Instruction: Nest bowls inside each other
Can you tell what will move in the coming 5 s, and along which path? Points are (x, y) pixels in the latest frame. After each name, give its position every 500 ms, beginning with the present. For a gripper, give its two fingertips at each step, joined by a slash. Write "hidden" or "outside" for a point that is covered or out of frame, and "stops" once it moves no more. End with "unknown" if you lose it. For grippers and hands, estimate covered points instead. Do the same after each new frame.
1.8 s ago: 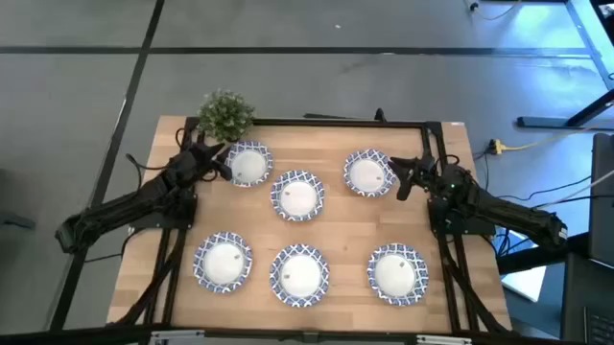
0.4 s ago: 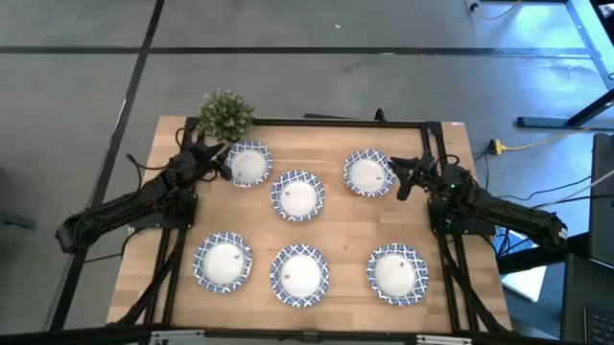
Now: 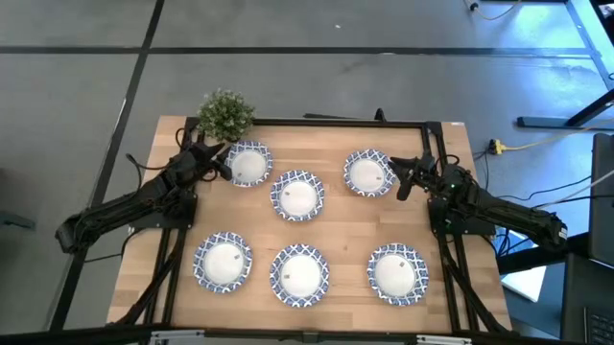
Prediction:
robot's right gripper: (388, 162)/(390, 158) (388, 162)/(390, 158) (388, 162)/(390, 158) (389, 159)/(391, 156) (386, 166)/(388, 162) (394, 159)/(397, 156) (389, 163)/(391, 159) (392, 153)/(395, 150) (391, 147)/(394, 145) (385, 159)/(391, 156) (383, 162)/(394, 157)

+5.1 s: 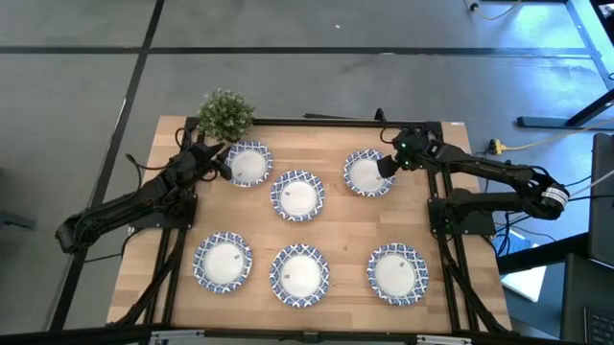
blue and white patterned bowl: (369, 172) (369, 172) (370, 172) (371, 172) (371, 172) (366, 167) (353, 158) (336, 159) (317, 174) (298, 188) (298, 191)
robot's right gripper: (384, 162)/(395, 157) (383, 164)/(394, 159) (382, 166)/(392, 161) (385, 164)/(389, 162) (385, 164)/(387, 163) (381, 161)/(383, 160) (365, 140)/(366, 139) (349, 144)/(350, 143) (326, 160)/(327, 159) (304, 174)/(304, 172) (306, 176)/(306, 174)

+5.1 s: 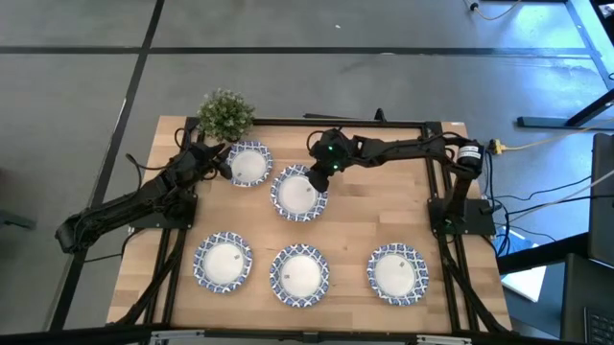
robot's left gripper: (225, 145)/(230, 148) (225, 145)/(230, 148) (225, 145)/(230, 148) (226, 145)/(230, 148) (231, 150)/(235, 154) (227, 151)/(232, 155) (220, 145)/(226, 148) (218, 149)/(224, 152) (218, 157)/(224, 160) (224, 157)/(231, 160) (223, 157)/(230, 160)
robot's right gripper: (306, 175)/(307, 174) (305, 177)/(307, 173) (301, 166)/(304, 161) (298, 162)/(300, 156) (322, 143)/(325, 137) (346, 149)/(349, 143) stops

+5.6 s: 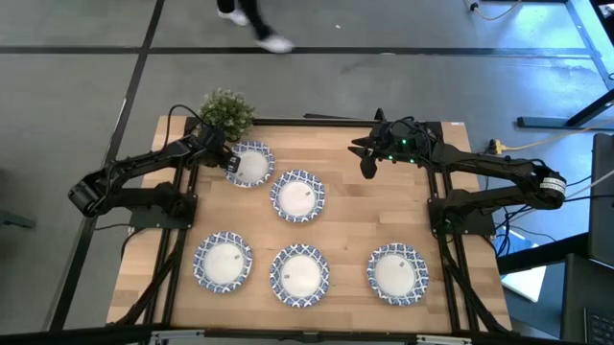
blue and white patterned bowl: (249, 164) (254, 159) (258, 154) (264, 151) (278, 163) (289, 182) (295, 190) (296, 193) stops
robot's left gripper: (225, 158)/(228, 159) (227, 159)/(228, 159) (234, 156)/(235, 156) (243, 138)/(243, 138) (259, 153)/(259, 153) (272, 166)/(272, 166) (278, 176)/(278, 176) (283, 174)/(284, 175) (281, 167)/(283, 170) (281, 154)/(283, 156) (273, 157)/(274, 161)
robot's right gripper: (349, 148)/(352, 142) (349, 148)/(352, 142) (350, 147)/(353, 141) (351, 148)/(354, 142) (353, 143)/(357, 137) (354, 142)/(357, 136) (353, 143)/(357, 137) (353, 143)/(357, 137) (353, 143)/(357, 137) (354, 161)/(356, 156) (356, 188)/(357, 182)

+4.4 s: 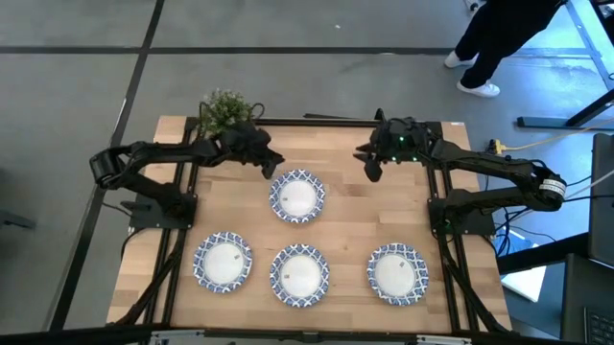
blue and white patterned bowl: (397, 274) (397, 274) (397, 274) (397, 274) (397, 274) (397, 274) (396, 273) (393, 272) (375, 258) (346, 227) (314, 202)
robot's left gripper: (282, 157)/(284, 159) (273, 155)/(275, 158) (276, 169)/(277, 173) (277, 172)/(278, 176) (278, 175)/(279, 179) (278, 175)/(279, 179) (278, 174)/(279, 178) (278, 174)/(279, 178) (278, 174)/(279, 178) (278, 174)/(278, 178) (276, 168)/(277, 172)
robot's right gripper: (354, 156)/(356, 150) (354, 183)/(355, 177) (375, 221)/(374, 215) (392, 241)/(391, 234) (394, 249)/(393, 243) (393, 251)/(392, 244) (392, 249)/(392, 246) (391, 247)/(391, 246) (377, 234)/(377, 233) (356, 203)/(356, 202) (325, 176)/(325, 175)

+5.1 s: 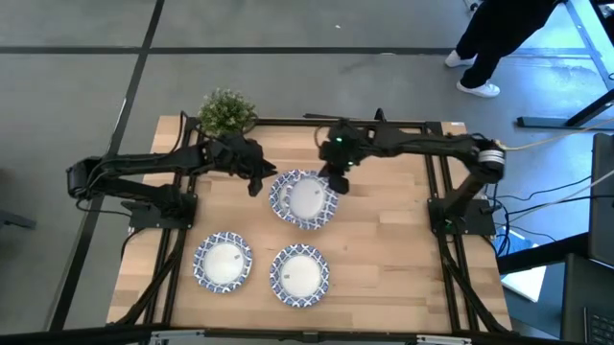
blue and white patterned bowl: (310, 199) (296, 197) stops
robot's left gripper: (276, 167)/(277, 171) (266, 155)/(267, 159) (261, 147)/(263, 151) (259, 144)/(260, 148) (260, 159)/(261, 163) (260, 170)/(260, 175) (253, 174)/(253, 179) (247, 174)/(247, 179) stops
robot's right gripper: (320, 176)/(320, 175) (302, 172)/(302, 171) (302, 171)/(302, 168) (303, 171)/(303, 165) (305, 189)/(305, 183) (307, 216)/(306, 209) (304, 235)/(303, 228) (304, 247)/(305, 240) (307, 252)/(308, 245) stops

